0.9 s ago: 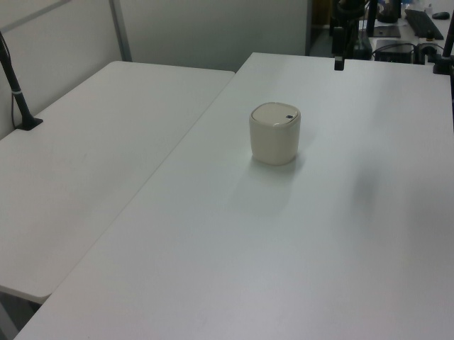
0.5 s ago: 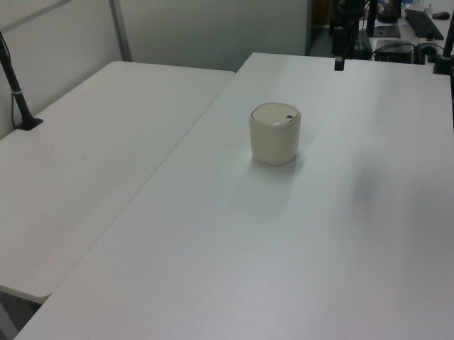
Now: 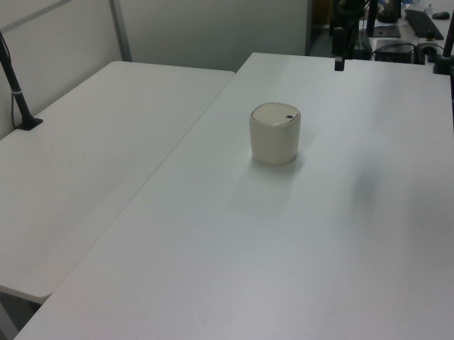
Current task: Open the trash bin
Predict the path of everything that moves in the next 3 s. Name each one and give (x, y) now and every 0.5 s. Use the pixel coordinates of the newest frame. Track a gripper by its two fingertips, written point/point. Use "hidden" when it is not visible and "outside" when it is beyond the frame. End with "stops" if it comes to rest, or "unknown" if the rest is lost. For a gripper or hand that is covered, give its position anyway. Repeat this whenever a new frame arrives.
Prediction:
small cream trash bin: (275, 133) (275, 133) (275, 133) (275, 133) (271, 134) (268, 131) (266, 127)
gripper: (348, 60)/(338, 70) (344, 60)/(334, 70) (322, 67)/(318, 72) (297, 92)/(297, 92) (290, 115)/(290, 115) (284, 110)/(283, 110) (327, 69)/(322, 75)

